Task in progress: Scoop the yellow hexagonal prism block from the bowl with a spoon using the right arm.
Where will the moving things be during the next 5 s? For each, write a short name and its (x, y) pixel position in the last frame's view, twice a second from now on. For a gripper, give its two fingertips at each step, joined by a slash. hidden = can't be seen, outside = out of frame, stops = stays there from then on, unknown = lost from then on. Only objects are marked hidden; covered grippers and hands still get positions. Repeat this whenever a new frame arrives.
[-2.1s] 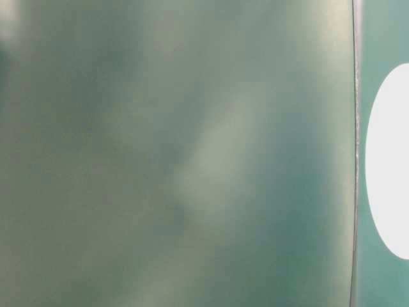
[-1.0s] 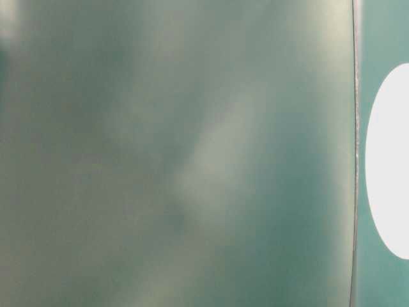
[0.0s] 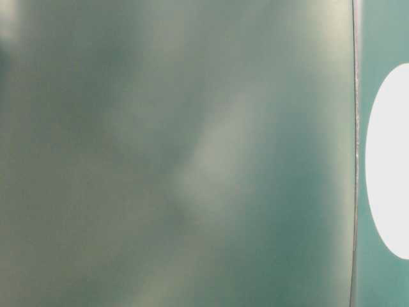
red plastic spoon: hidden (395, 37) (318, 54) (286, 61) (305, 61) (331, 68) (358, 75) (375, 82) (378, 95) (378, 128) (366, 154)
robot's right gripper: outside outside outside outside/(255, 17) (267, 17)/(272, 35) (299, 48)/(298, 59) (353, 50)/(344, 65) (376, 74)/(362, 86) (393, 88)/(376, 100) (391, 122)/(373, 132) (353, 147)/(339, 153)

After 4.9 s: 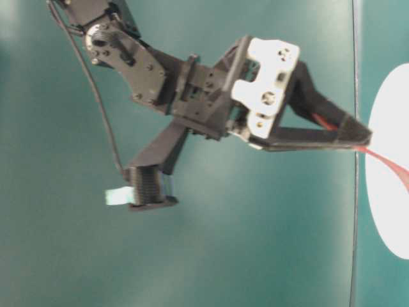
red plastic spoon: (376, 155) (321, 150) (329, 86) (349, 66) (366, 67) (373, 75) (379, 92) (381, 127) (378, 159) (372, 167) (342, 175)
white bowl: (390, 161) (390, 161) (390, 161) (390, 161) (390, 161) (390, 161) (390, 161) (390, 163) (389, 170) (389, 166) (390, 161)
robot's right gripper: (368, 144)/(353, 150) (289, 123)/(283, 132) (299, 57)/(292, 72) (310, 40)/(300, 55) (351, 52)/(337, 66) (383, 62)/(365, 75) (389, 82)/(370, 92) (385, 128)/(366, 134) (375, 154)/(358, 155) (364, 155)/(348, 156) (320, 150)/(311, 148)

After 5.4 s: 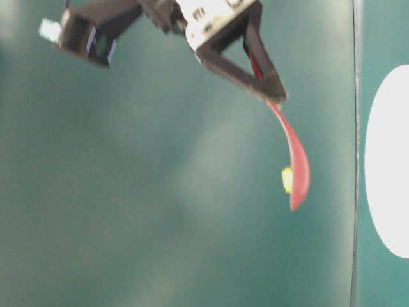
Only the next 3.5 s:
red plastic spoon: (290, 137) (275, 115) (277, 115) (277, 115) (274, 116) (271, 118) (278, 122) (281, 123)
yellow hexagonal block: (289, 180) (275, 151) (276, 150) (277, 150) (273, 152) (270, 153) (277, 157) (281, 159)
robot's right gripper: (276, 99)/(271, 101) (260, 70)/(257, 76) (265, 66)/(257, 75) (266, 66)/(258, 76) (266, 66)/(258, 76) (257, 70)/(250, 80) (264, 75)/(256, 84) (266, 76)/(258, 85)

